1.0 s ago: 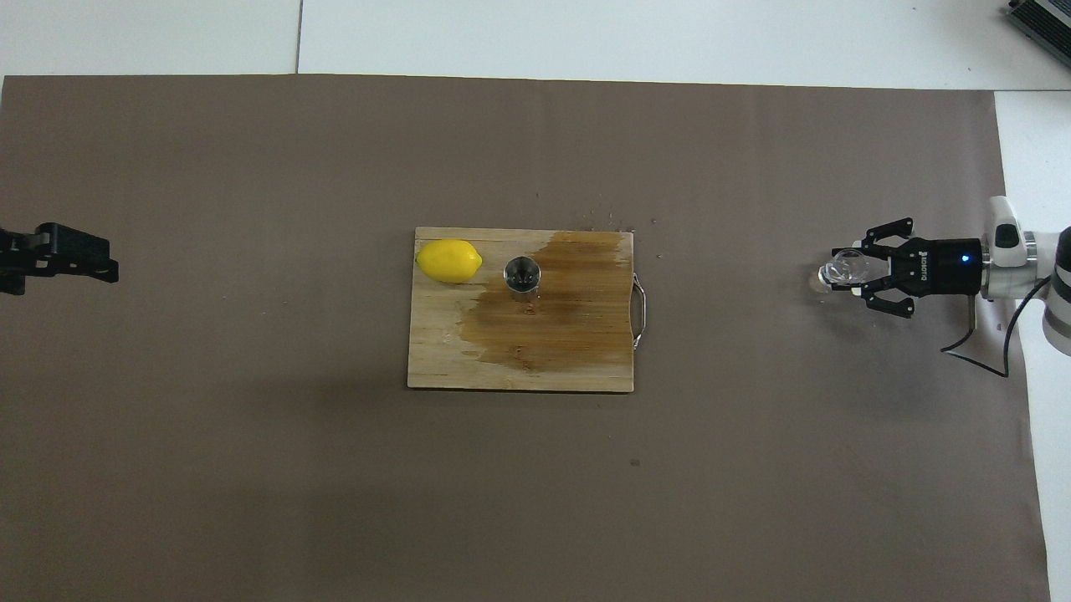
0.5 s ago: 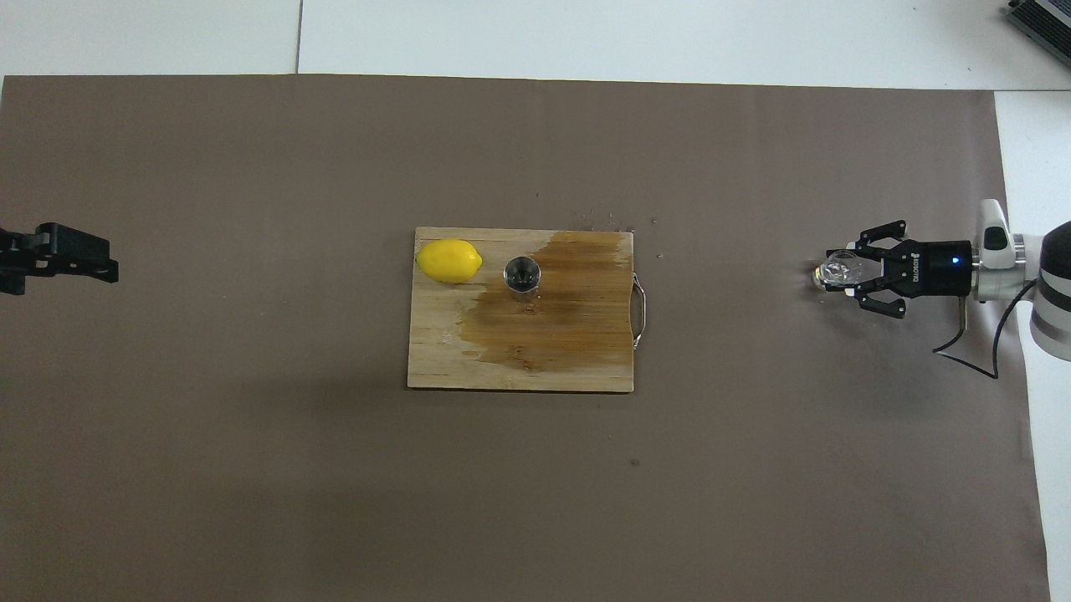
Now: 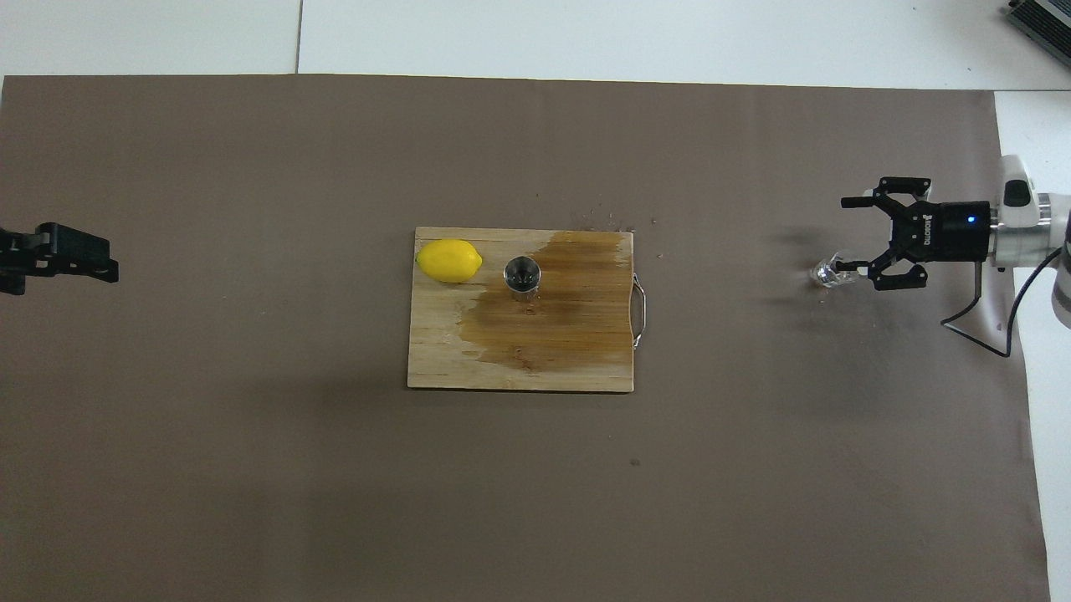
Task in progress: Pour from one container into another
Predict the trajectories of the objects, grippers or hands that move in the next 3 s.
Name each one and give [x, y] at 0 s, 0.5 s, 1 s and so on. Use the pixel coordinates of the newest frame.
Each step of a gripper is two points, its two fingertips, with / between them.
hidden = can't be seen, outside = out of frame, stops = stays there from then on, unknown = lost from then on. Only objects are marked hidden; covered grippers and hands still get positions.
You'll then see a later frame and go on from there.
robot's right gripper: [838, 205]/[834, 263] [860, 159]/[833, 208] [867, 180]/[813, 193] [910, 198]/[837, 200] [951, 225]/[864, 226] [1025, 243]/[930, 238] [1047, 277]/[954, 269]

